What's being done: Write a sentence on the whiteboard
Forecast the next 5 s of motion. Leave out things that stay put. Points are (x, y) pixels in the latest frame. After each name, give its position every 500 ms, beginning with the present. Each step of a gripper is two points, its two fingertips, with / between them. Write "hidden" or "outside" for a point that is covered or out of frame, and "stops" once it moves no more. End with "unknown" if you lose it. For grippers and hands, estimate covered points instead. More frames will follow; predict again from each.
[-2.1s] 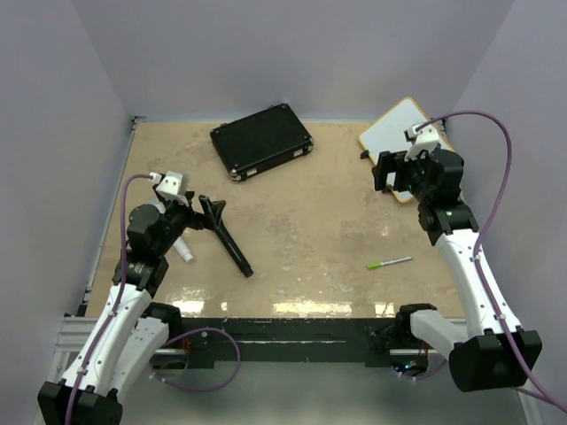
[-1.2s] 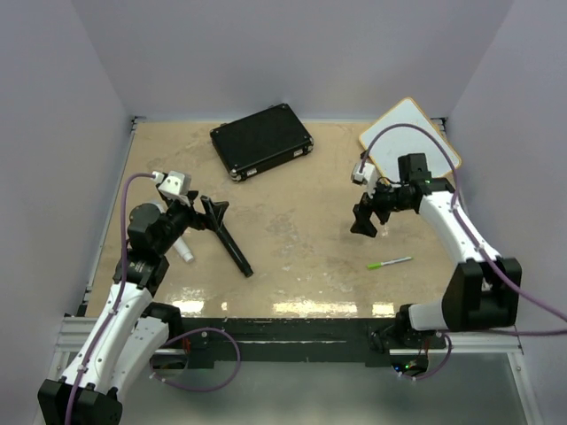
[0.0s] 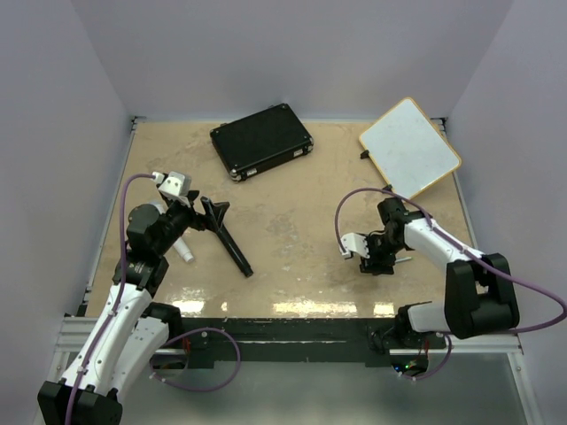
white marker pen: (393, 261) (393, 261) (375, 250) (352, 240) (345, 239) (342, 233) (329, 244) (325, 256) (323, 259) (323, 260) (321, 254)
green marker cap: hidden hidden hidden hidden hidden (334, 217) (327, 225) (331, 238) (330, 242) hidden hidden
robot's left gripper: (200, 192)/(228, 203) (199, 192)/(228, 203) (253, 222)/(267, 235) (316, 258)/(332, 268) (338, 235)/(353, 239) (347, 235)/(351, 236) (324, 242)/(325, 243) (322, 267)/(322, 268) (322, 266)/(322, 267) (322, 266)/(322, 267) (304, 239)/(313, 260)
robot's right gripper: (374, 274)/(370, 255) (373, 263)/(372, 260) (354, 240)/(355, 237) (334, 224)/(335, 222) (329, 220)/(330, 218) (331, 215)/(332, 214) (345, 210)/(350, 189) (337, 251)/(328, 221) (330, 256)/(324, 239) (326, 251)/(325, 248) (326, 246)/(325, 244)

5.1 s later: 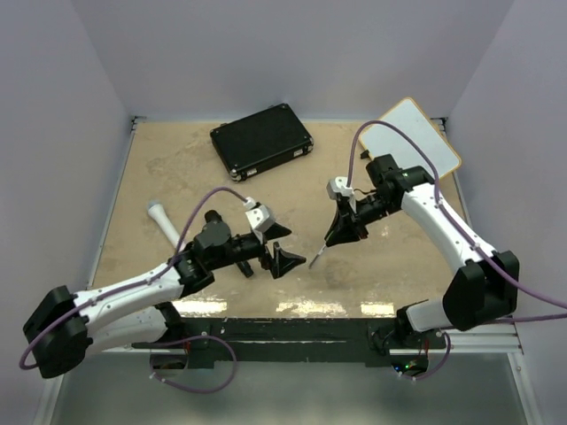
white marker pen: (321, 252) (313, 225) (306, 219) (304, 219) (303, 220) (306, 220) (305, 225) (303, 225) (304, 226) (307, 222) (304, 219)
green marker cap: hidden hidden hidden hidden hidden (324, 208) (327, 220) hidden hidden hidden hidden
robot's left gripper: (291, 232)/(305, 258) (265, 223)/(278, 244) (288, 222)/(298, 240) (300, 217)/(306, 229) (308, 217)/(313, 225) (306, 223)/(307, 225) (308, 227)/(309, 229) (300, 227)/(301, 229) (291, 214)/(300, 242) (274, 226)/(282, 249) (290, 211)/(296, 234)
robot's right gripper: (326, 243)/(325, 240) (323, 212)/(322, 209) (318, 206)/(318, 204) (317, 204)/(316, 202) (317, 204)/(317, 202) (320, 213)/(316, 192) (312, 246)/(300, 214) (307, 245)/(302, 229) (304, 242)/(303, 240) (312, 234)/(311, 231) (307, 233)/(306, 231)

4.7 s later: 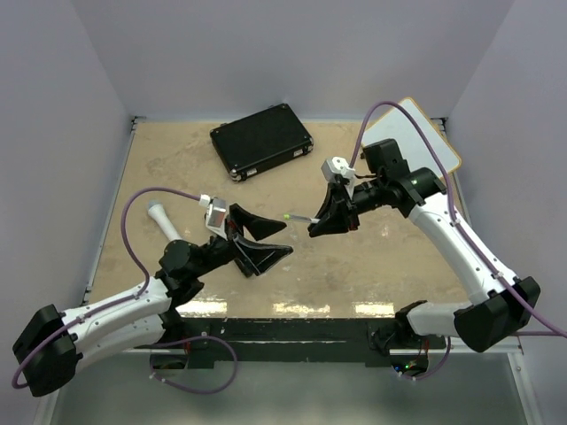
white marker pen: (306, 220) (303, 219) (301, 219) (299, 219) (295, 221) (287, 222) (289, 221) (289, 220) (280, 213) (251, 194) (230, 200)
green marker cap: hidden hidden hidden hidden (321, 227) (315, 226) (316, 224) (316, 224) (317, 223) (328, 217) hidden
robot's left gripper: (285, 224)/(291, 247) (295, 209)/(300, 226) (305, 206)/(310, 218) (311, 213)/(313, 219) (306, 218)/(307, 221) (297, 218)/(298, 221) (298, 213)/(303, 226) (307, 216)/(310, 226) (307, 218)/(308, 220) (253, 188)/(254, 190) (234, 194)/(237, 195)
robot's right gripper: (310, 233)/(309, 230) (307, 234)/(306, 231) (306, 233)/(305, 230) (306, 233)/(305, 230) (309, 244)/(303, 223) (309, 236)/(307, 229) (310, 235)/(309, 232) (310, 234)/(309, 231) (311, 235)/(310, 232) (314, 229)/(314, 226) (354, 217)/(357, 215)

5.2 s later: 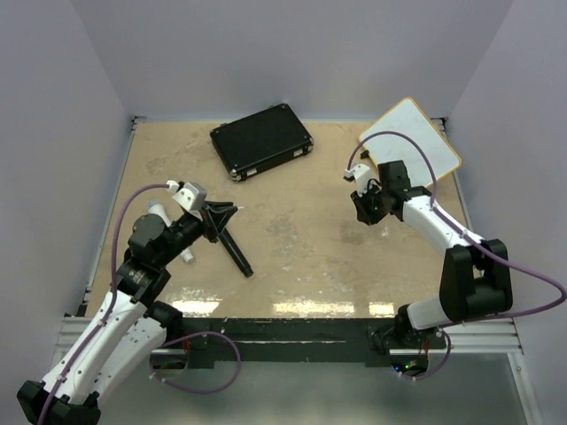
white marker pen: (223, 210) (219, 212) (218, 212) (218, 212) (217, 211) (219, 211) (219, 211) (219, 211) (219, 211) (226, 212) (237, 212)
yellow-framed whiteboard: (409, 150) (409, 150) (409, 150) (409, 150) (409, 150) (409, 150) (409, 150) (406, 145) (408, 132) (391, 128) (327, 185)
robot's right gripper: (360, 218)/(363, 216) (367, 225)/(379, 217) (401, 197)/(419, 192) (408, 185)/(436, 189) (410, 187)/(433, 198) (410, 177)/(429, 188) (411, 170)/(422, 177) (415, 165)/(417, 167) (420, 155)/(420, 155) (415, 150)/(416, 150) (359, 195)/(359, 194)

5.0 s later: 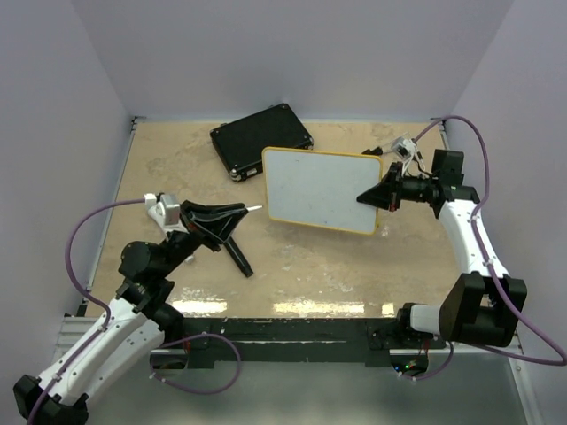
white marker pen: (238, 212) (279, 197) (264, 188) (253, 185) (257, 186) (251, 185) (257, 183) (258, 182) (251, 189) (244, 196) (247, 196)
yellow-framed whiteboard: (322, 190) (321, 187) (320, 186) (320, 184) (318, 188) (315, 191) (315, 192) (315, 193) (315, 196) (315, 198) (315, 200)
robot's left gripper: (245, 206)/(247, 208) (285, 188)/(287, 190) (266, 179)/(268, 181) (255, 176)/(258, 178) (265, 178)/(267, 180) (254, 180)/(257, 182) (260, 171)/(262, 173) (265, 175)/(268, 177) (250, 184)/(253, 186) (249, 189)/(251, 191) (251, 189)/(254, 191)
robot's right gripper: (358, 197)/(358, 196) (357, 196)/(358, 195) (356, 197)/(356, 196) (357, 191)/(357, 191) (355, 197)/(355, 196) (355, 201)/(355, 200) (355, 201)/(355, 200) (355, 202)/(355, 202) (355, 203)/(355, 203) (354, 206)/(354, 205) (354, 208)/(354, 208)

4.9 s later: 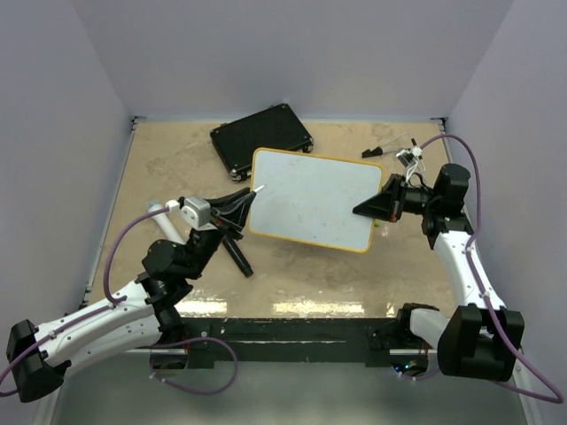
robot's left gripper: (251, 189)/(254, 191) (251, 189)/(254, 191) (250, 188)/(253, 190) (252, 190)/(254, 191) (251, 189)/(254, 190) (264, 189)/(266, 190) (269, 183)/(271, 184) (255, 179)/(258, 180) (250, 174)/(253, 175) (251, 179)/(254, 180) (252, 179)/(254, 180)

